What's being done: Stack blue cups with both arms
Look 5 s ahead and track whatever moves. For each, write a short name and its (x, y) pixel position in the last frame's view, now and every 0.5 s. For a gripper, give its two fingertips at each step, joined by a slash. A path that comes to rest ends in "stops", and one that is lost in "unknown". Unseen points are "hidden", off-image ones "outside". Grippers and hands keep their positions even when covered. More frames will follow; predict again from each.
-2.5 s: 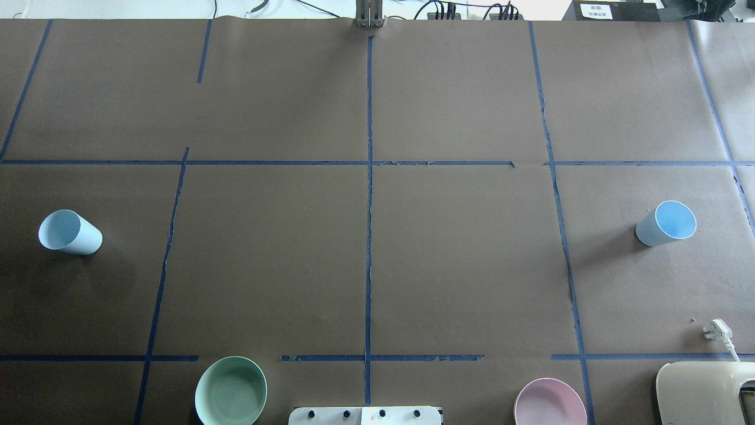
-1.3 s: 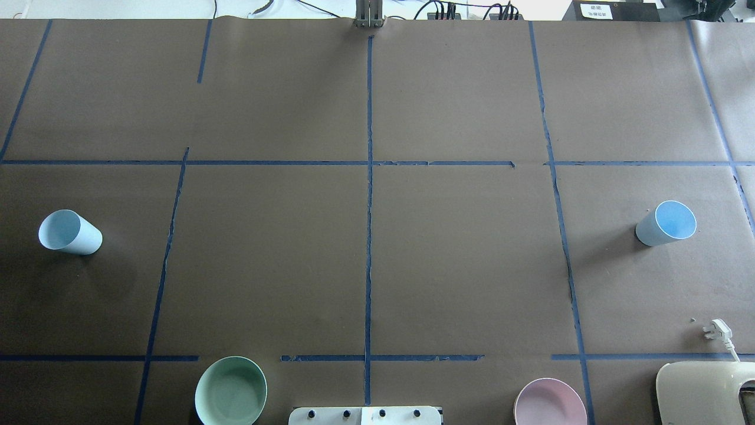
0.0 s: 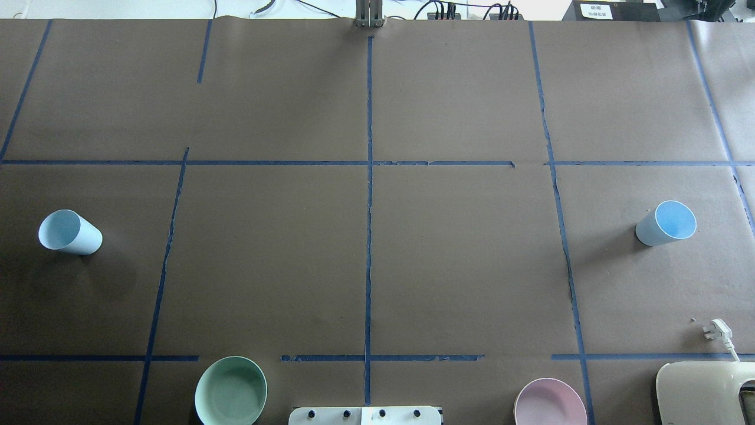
pale blue cup: (71, 233) (71, 233) (71, 233) (71, 233) (70, 233) (68, 234) (110, 214) (279, 197) (349, 232) (366, 242) (361, 241)
robot's left gripper: outside outside outside (8, 217)/(49, 220) (19, 236)/(57, 240) (37, 238)/(61, 240) (94, 212)/(95, 212) (260, 204)/(262, 203) (339, 239)/(341, 238) (347, 246)/(349, 246) (334, 230)/(363, 227)
robot's right gripper: outside outside outside outside outside outside outside outside outside outside (725, 187)/outside

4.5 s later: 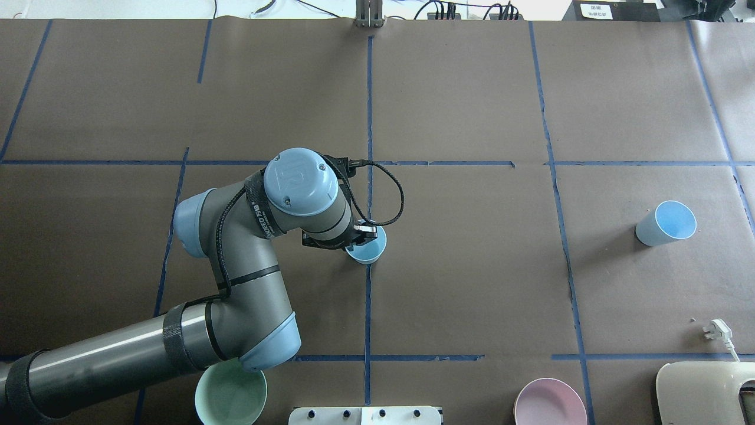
blue cup: (667, 223) (667, 223) (667, 223) (667, 223) (662, 223) (625, 214) (512, 177) (448, 185) (394, 202) (357, 218) (359, 226)
robot's left gripper: (347, 246)/(349, 246) (334, 231)/(363, 228) (309, 195)/(356, 187) (306, 193)/(353, 185) (306, 192)/(353, 184) (291, 176)/(339, 167) (208, 145)/(255, 140) (154, 134)/(201, 133) (149, 140)/(196, 138) stops
robot's right gripper: outside (727, 187)/outside (681, 205)/(721, 206) (673, 220)/(713, 221) (663, 231)/(687, 232) (652, 220)/(654, 220) (529, 181)/(530, 181) (405, 196)/(407, 197) (374, 217)/(376, 218) (374, 227)/(376, 227) (376, 233)/(378, 233)

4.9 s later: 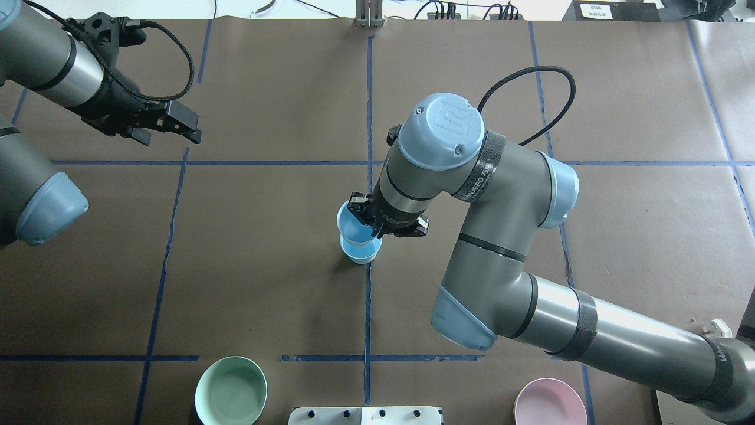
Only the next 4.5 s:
robot's left gripper: (152, 140)/(198, 138) (152, 139)/(199, 138) (150, 141)/(196, 140) (73, 136)/(117, 147) outside outside outside outside outside outside
robot's right gripper: (376, 232)/(378, 232) (378, 237)/(380, 237) (369, 229)/(401, 240) (481, 181)/(529, 193) (655, 161)/(704, 161) outside outside outside outside outside

